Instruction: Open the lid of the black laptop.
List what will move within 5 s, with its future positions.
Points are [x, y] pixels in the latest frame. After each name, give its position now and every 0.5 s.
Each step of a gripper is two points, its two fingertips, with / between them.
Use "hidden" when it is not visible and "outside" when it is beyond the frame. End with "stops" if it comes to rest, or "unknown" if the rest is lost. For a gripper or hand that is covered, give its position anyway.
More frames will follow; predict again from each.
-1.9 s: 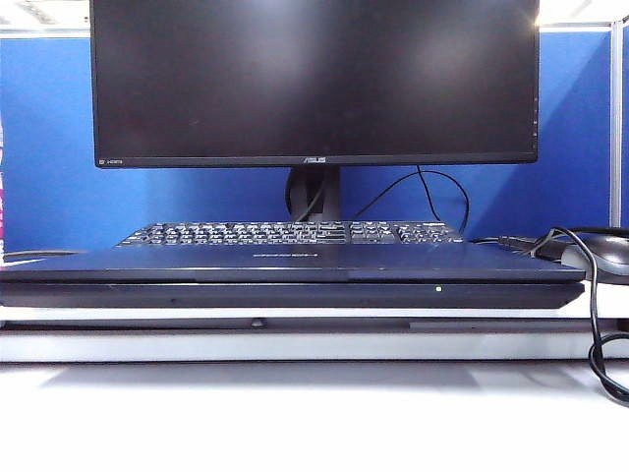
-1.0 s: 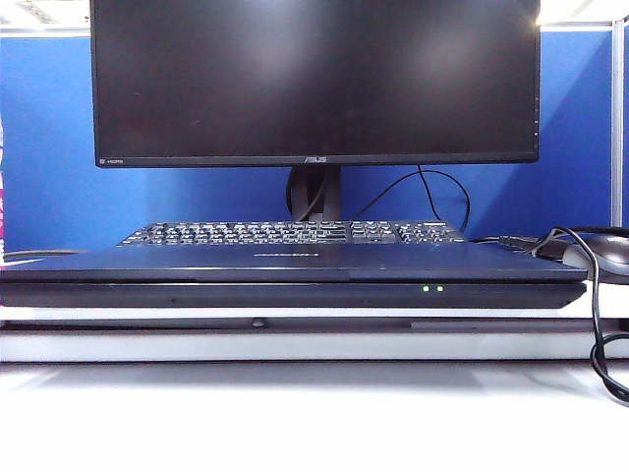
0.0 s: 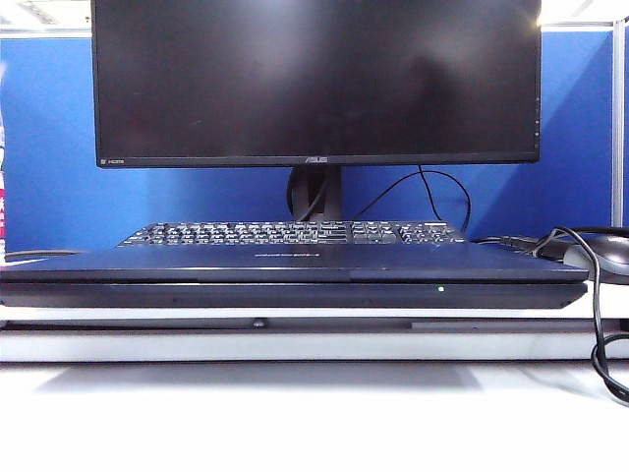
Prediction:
robot's left gripper: outside outside outside outside outside outside outside outside [73, 100]/[80, 90] [60, 258]/[69, 252] [102, 254]/[106, 252]
robot's right gripper: outside outside [591, 180]/[591, 180] [491, 278]/[491, 278] [492, 286]/[492, 286] [508, 285]/[508, 285] [500, 283]/[500, 283] stops

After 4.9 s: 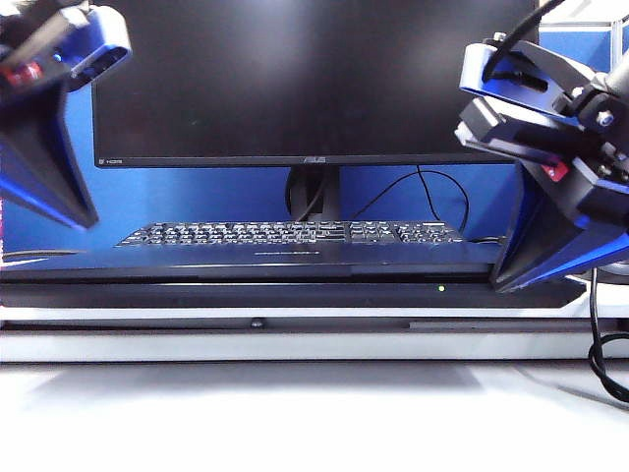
black laptop: [292, 276] [293, 276] [293, 275] [293, 275] [292, 272] [289, 266] [289, 249] [290, 222] [292, 193] [293, 176] [294, 169]
robot's left gripper: [98, 233]/[105, 230] [105, 293]/[107, 292] [98, 294]/[100, 293] [91, 295]/[94, 295] [98, 293]/[100, 292] [114, 275]/[115, 275] [115, 256]/[117, 255] [124, 202]/[126, 201] [140, 127]/[141, 127] [149, 79]/[150, 78] [180, 81]/[182, 81]
robot's right gripper: [497, 278]/[497, 278] [499, 277]/[499, 277] [500, 277]/[500, 277] [499, 276]/[499, 276] [497, 275]/[497, 275] [490, 259]/[490, 259] [483, 250]/[483, 250] [462, 193]/[462, 193] [467, 146]/[467, 146] [486, 87]/[486, 87] [490, 67]/[490, 67]

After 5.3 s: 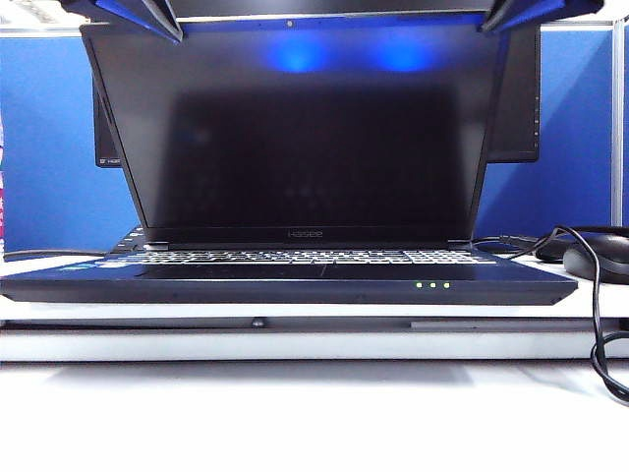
robot's left gripper: [185, 34]/[186, 34] outside outside [177, 13]/[178, 13] [188, 32]/[189, 32] [184, 33]/[185, 33] [184, 30]/[185, 29] [189, 19]/[190, 19] [195, 20]/[196, 20] stops
robot's right gripper: [490, 22]/[490, 22] [459, 16]/[459, 16] [460, 18]/[460, 18] [460, 17]/[460, 17] [461, 17]/[461, 17] [459, 3]/[459, 3] outside outside [422, 2]/[422, 2] [412, 9]/[412, 9] [415, 12]/[415, 12]

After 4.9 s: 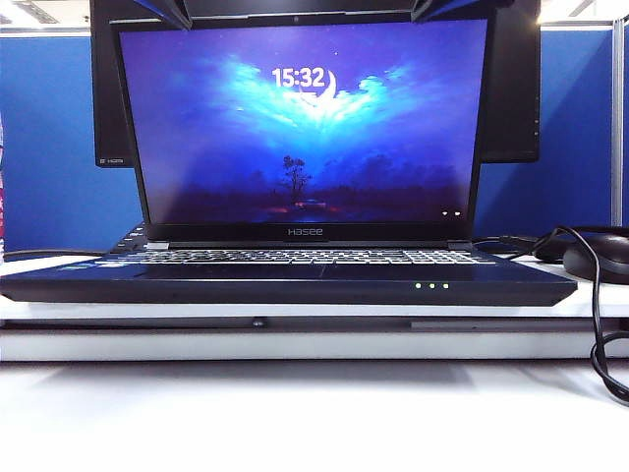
robot's left gripper: [197, 17]/[198, 17] [198, 17]/[199, 17] outside outside outside [221, 23]/[222, 23] [232, 23]/[233, 23] [226, 26]/[227, 26] [238, 52]/[239, 52] [243, 42]/[244, 42] [247, 57]/[248, 57]
robot's right gripper: [413, 9]/[413, 9] [422, 15]/[422, 15] [410, 35]/[410, 35] [411, 19]/[411, 19] [415, 20]/[415, 20] [414, 19]/[414, 19] [414, 19]/[414, 19] [416, 19]/[416, 19] [417, 20]/[417, 20] [409, 25]/[409, 25] [418, 29]/[418, 29]

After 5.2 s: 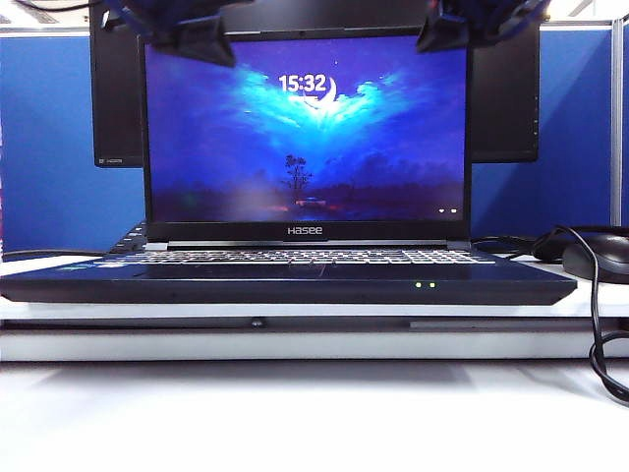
robot's left gripper: [237, 62]/[239, 62] [224, 74]/[225, 74] [225, 75]/[226, 75] [199, 37]/[200, 37] outside outside outside outside outside outside outside
robot's right gripper: [417, 42]/[417, 42] [419, 47]/[419, 47] [426, 50]/[426, 50] [457, 14]/[457, 14] outside outside stops

